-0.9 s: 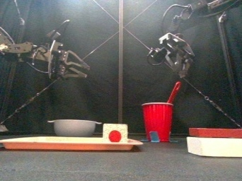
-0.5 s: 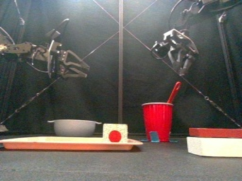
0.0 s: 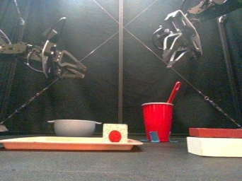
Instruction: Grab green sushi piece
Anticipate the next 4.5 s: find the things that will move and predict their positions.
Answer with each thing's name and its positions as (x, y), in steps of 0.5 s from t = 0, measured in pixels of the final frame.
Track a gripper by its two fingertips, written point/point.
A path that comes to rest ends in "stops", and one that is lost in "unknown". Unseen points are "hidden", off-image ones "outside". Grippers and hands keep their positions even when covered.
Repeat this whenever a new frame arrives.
robot's left gripper: (79, 71)/(81, 63) (80, 72)/(73, 65) (86, 86)/(79, 80) (95, 98)/(90, 93) (101, 107)/(97, 103) (102, 112)/(99, 109) (104, 114)/(102, 112) (104, 115)/(103, 113) stops
robot's right gripper: (164, 54)/(172, 66) (167, 60)/(172, 73) (175, 56)/(171, 68) (184, 67)/(179, 78) (185, 65)/(179, 77) (185, 69)/(179, 80) (185, 69)/(179, 81) (185, 71)/(179, 82) stops

